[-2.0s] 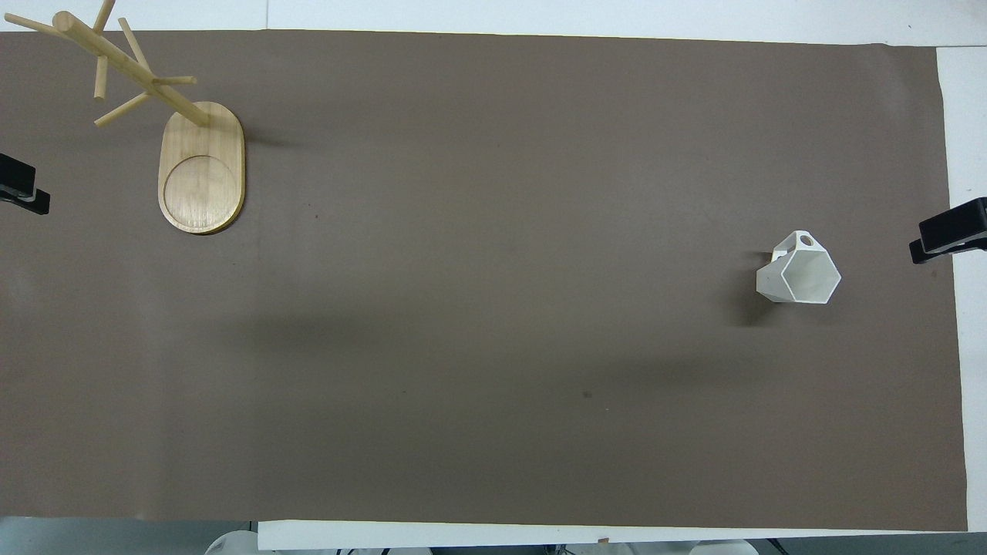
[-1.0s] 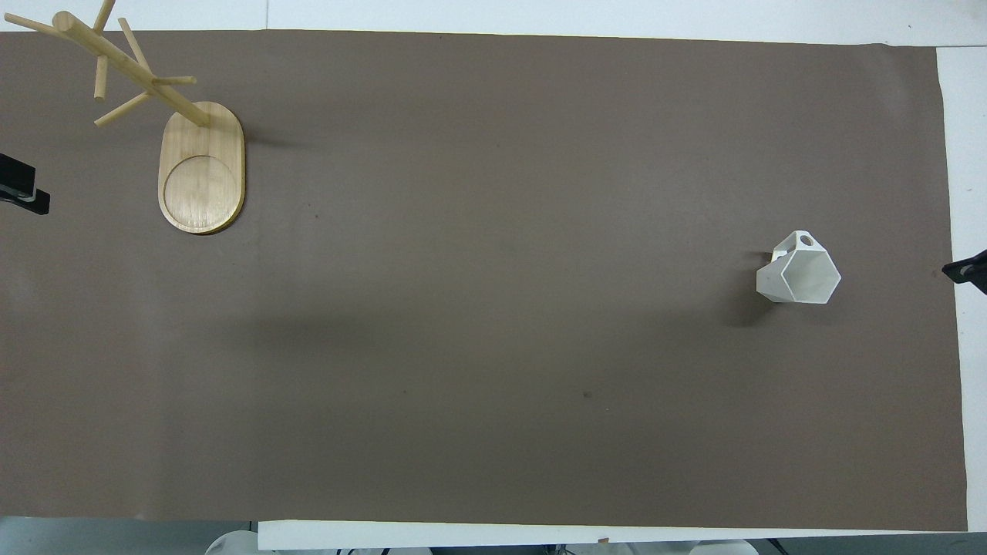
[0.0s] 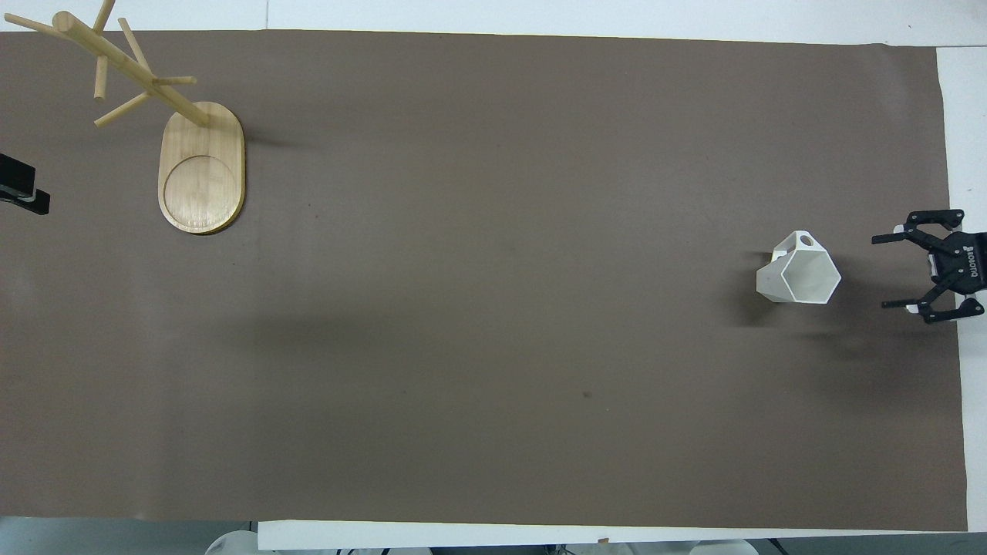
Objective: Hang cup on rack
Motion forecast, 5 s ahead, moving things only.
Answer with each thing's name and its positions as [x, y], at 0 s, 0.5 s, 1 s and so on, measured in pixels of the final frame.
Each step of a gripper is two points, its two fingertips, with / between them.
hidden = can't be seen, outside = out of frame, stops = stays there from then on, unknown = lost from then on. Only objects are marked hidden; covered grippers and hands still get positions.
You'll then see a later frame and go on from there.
white hexagonal cup: [799, 270] [799, 270] [799, 270] [799, 270] [797, 271] [783, 268] [703, 239] [525, 192] [406, 203] [359, 227] [364, 224]
robot's left gripper: [34, 202]/outside [34, 202]/outside [34, 202]/outside [34, 202]/outside [34, 202]/outside [34, 202]/outside [34, 202]/outside [16, 205]/outside [139, 204]/[59, 221] [305, 211]/[235, 235] [333, 210]/[274, 233]
robot's right gripper: [875, 242]/[886, 301] [827, 251]/[835, 307] [814, 246]/[820, 302] [796, 253]/[804, 309] [787, 257]/[794, 313] [770, 261]/[777, 306] [702, 210]/[711, 259] [510, 177]/[512, 226] [406, 193]/[399, 242] [368, 215]/[358, 263] [373, 212]/[361, 260]

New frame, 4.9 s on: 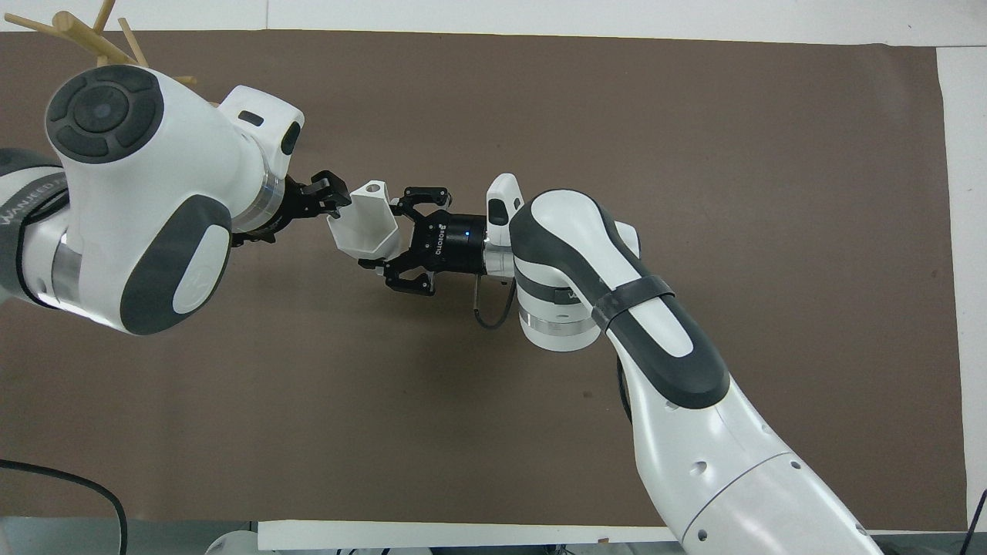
white hexagonal cup: [364, 224] [365, 225] [361, 222] [335, 165] [248, 115] [225, 104] [207, 103] [205, 105] [198, 97] [195, 103] [194, 106]
robot's left gripper: [329, 209]/[269, 232] [351, 222]/[294, 243] [336, 242]/[333, 243] [318, 192]/[316, 193] [219, 134]/[217, 136] [205, 130]/[205, 132] [192, 132]/[191, 134] [192, 134]/[191, 136] [186, 136]/[180, 160] [162, 154]/[138, 210] [81, 186]/[17, 233]
robot's right gripper: [372, 211]/[361, 259] [371, 211]/[360, 260] [368, 213]/[357, 262] [394, 187]/[378, 245] [551, 151]/[552, 210] [785, 190]/[794, 245] [971, 207]/[942, 260] outside/[940, 275] [977, 250]/[886, 266] outside/[912, 268] outside/[909, 272]

